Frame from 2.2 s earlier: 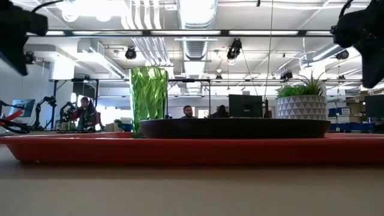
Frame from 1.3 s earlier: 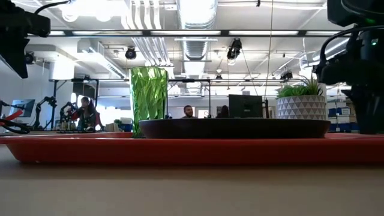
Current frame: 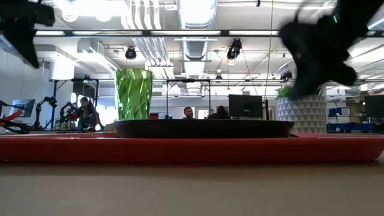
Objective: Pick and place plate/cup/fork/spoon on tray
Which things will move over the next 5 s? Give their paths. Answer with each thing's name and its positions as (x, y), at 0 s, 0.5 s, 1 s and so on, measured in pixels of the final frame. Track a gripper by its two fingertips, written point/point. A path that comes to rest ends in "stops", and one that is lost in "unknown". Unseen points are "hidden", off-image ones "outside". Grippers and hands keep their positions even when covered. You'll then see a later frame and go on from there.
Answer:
robot's left gripper: (34, 65)/(34, 65) (56, 20)/(56, 20) (57, 20)/(57, 20) (61, 25)/(61, 25) (72, 10)/(72, 10) outside outside outside outside outside outside
robot's right gripper: (296, 107)/(296, 108) outside outside outside outside outside outside outside outside outside (323, 2)/(323, 2)

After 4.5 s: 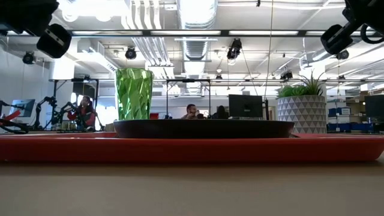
robot's left gripper: outside outside outside outside outside (62, 3)/(62, 3) (77, 18)/(77, 18) stops
robot's right gripper: outside (323, 2)/(323, 2) outside outside outside (321, 6)/(321, 6) (301, 35)/(301, 35) (300, 59)/(299, 59) (300, 65)/(300, 65) stops

